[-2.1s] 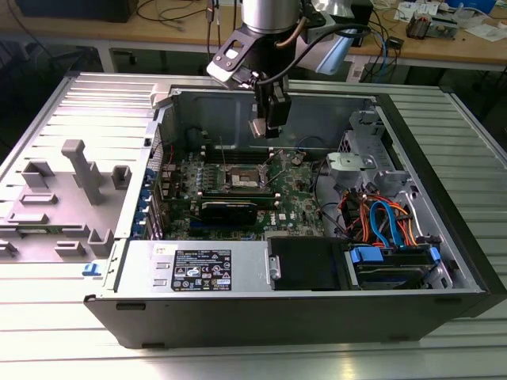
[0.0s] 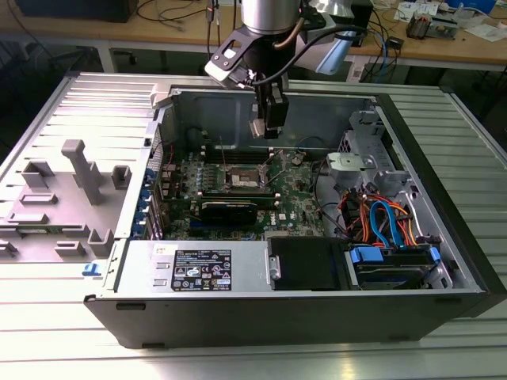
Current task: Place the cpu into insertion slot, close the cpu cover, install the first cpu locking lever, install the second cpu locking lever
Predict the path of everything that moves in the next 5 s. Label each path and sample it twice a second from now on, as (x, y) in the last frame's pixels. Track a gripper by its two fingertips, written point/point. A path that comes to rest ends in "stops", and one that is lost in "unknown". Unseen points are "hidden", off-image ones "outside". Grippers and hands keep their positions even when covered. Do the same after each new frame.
gripper: (270, 137)/(264, 121) (270, 137)/(264, 121) (270, 137)/(264, 121) (270, 138)/(264, 122) (269, 138)/(264, 122) (269, 138)/(264, 122) (269, 138)/(264, 122) (268, 138)/(263, 122) (267, 140)/(263, 124) (265, 143)/(262, 127) (257, 147)/(254, 131)

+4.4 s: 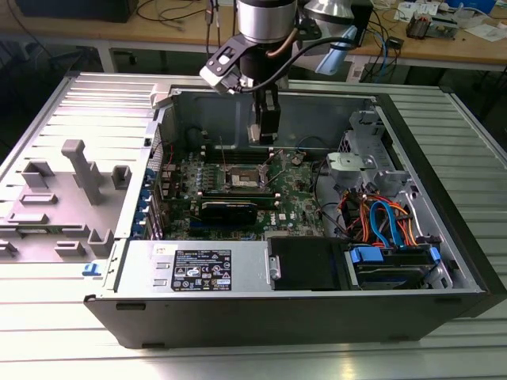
silver CPU chip: (258, 133) (256, 134) (254, 135) (252, 136) (250, 138) (248, 139) (247, 140) stops
gripper: (265, 143)/(262, 126) (258, 146)/(255, 130) (256, 148)/(253, 131) (256, 148)/(253, 132) (256, 148)/(253, 132) (256, 148)/(253, 132) (253, 150)/(251, 134) stops

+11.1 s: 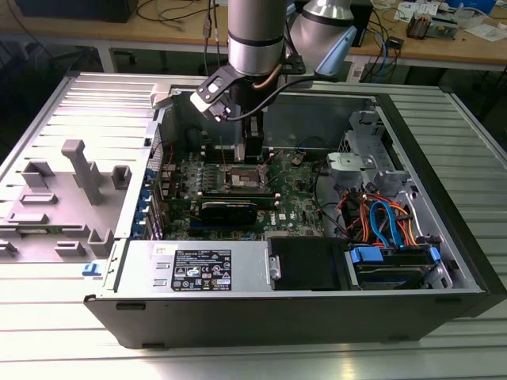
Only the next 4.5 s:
silver CPU chip: (245, 153) (244, 156) (244, 158) (243, 161) (243, 161) (243, 161) (243, 163) stops
gripper: (250, 162)/(249, 146) (249, 164)/(248, 147) (249, 167)/(248, 151) (249, 171)/(247, 154) (249, 171)/(247, 155) (249, 171)/(247, 155) (249, 171)/(247, 155) (248, 173)/(247, 157) stops

